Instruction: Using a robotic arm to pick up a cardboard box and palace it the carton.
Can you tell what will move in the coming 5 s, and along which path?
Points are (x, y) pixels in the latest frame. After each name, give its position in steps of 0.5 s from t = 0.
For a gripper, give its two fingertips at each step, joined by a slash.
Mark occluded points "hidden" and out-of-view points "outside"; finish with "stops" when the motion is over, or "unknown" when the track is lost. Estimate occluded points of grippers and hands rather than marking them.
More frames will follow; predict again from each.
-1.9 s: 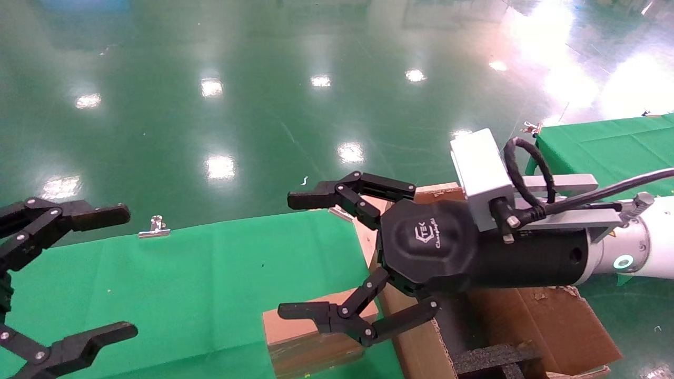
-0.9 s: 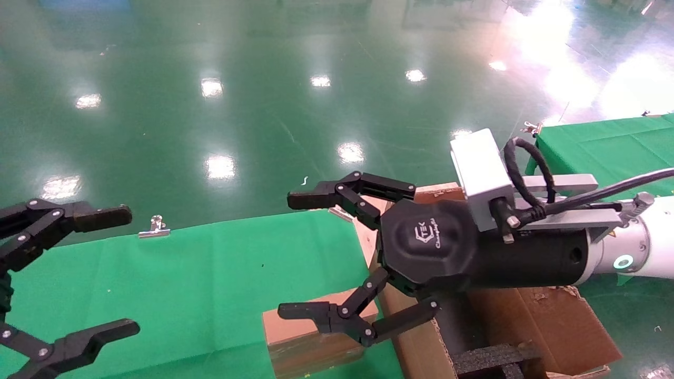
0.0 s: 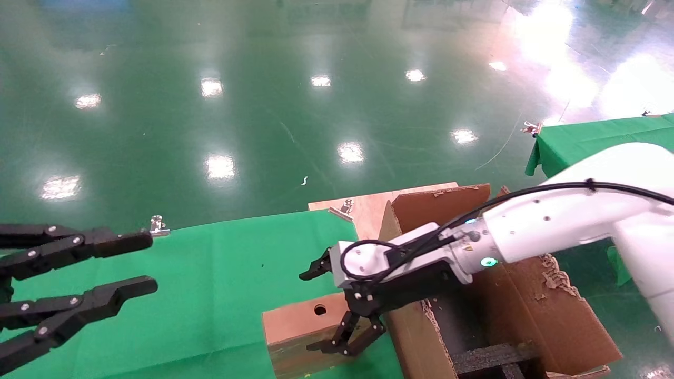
small brown cardboard box: (319, 334) (319, 334) (319, 334) (319, 334) (318, 334) (313, 283) (341, 214) (395, 183) (474, 210) (536, 231) (535, 233)
robot's left gripper: (71, 308)/(67, 251) (76, 286)/(75, 268) (76, 280)/(76, 273) (76, 290)/(74, 264) (67, 316)/(62, 246) (53, 337)/(49, 235) (49, 342)/(45, 233) stops
robot's right gripper: (309, 342)/(302, 285) (326, 343)/(312, 293) (337, 344)/(319, 296) (334, 342)/(318, 299) (327, 335)/(318, 309) (321, 294)/(317, 282) (339, 191)/(336, 178) (401, 163)/(400, 151) (509, 187)/(510, 176) (550, 220)/(551, 209) (545, 216)/(547, 206)

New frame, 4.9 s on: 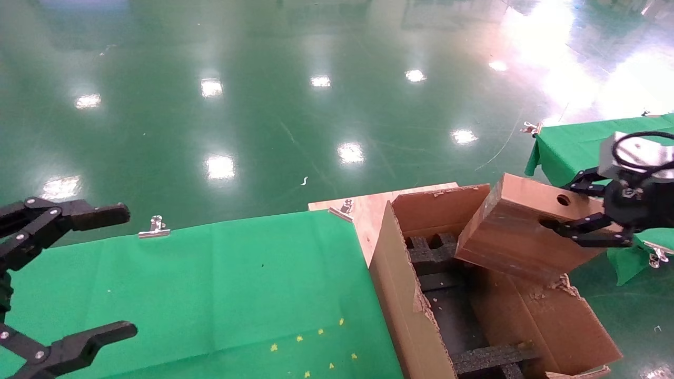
small brown cardboard box: (534, 228) (537, 250) (540, 265) (542, 266) (532, 270) (517, 284) (515, 285) (516, 290) (510, 300) (503, 307) (501, 308)
robot's right gripper: (546, 217)/(548, 207) (543, 226)/(549, 219) (546, 248)/(555, 245) (549, 247)/(559, 245) (539, 244)/(547, 243) (517, 266)/(523, 264) (521, 272)/(527, 270) (523, 275)/(529, 273) (515, 292)/(520, 291) (504, 302)/(508, 300) (499, 303)/(504, 301)

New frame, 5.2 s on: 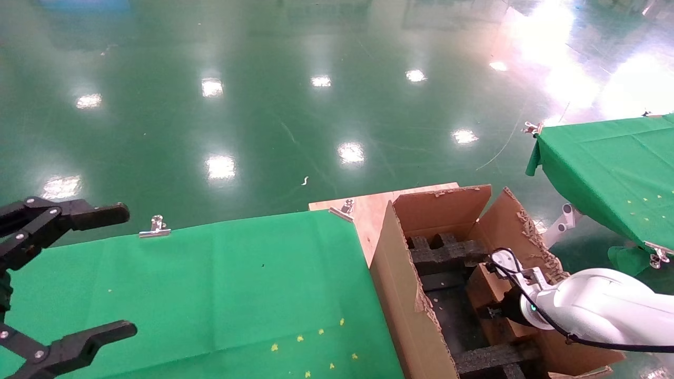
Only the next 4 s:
robot's right gripper: (498, 300)/(504, 298) (493, 286)/(509, 281) (466, 222)/(495, 213) (426, 145)/(462, 133) (420, 147)/(456, 134) (392, 188)/(424, 172) (348, 232)/(374, 207) (301, 269)/(319, 224) (282, 301)/(287, 217)

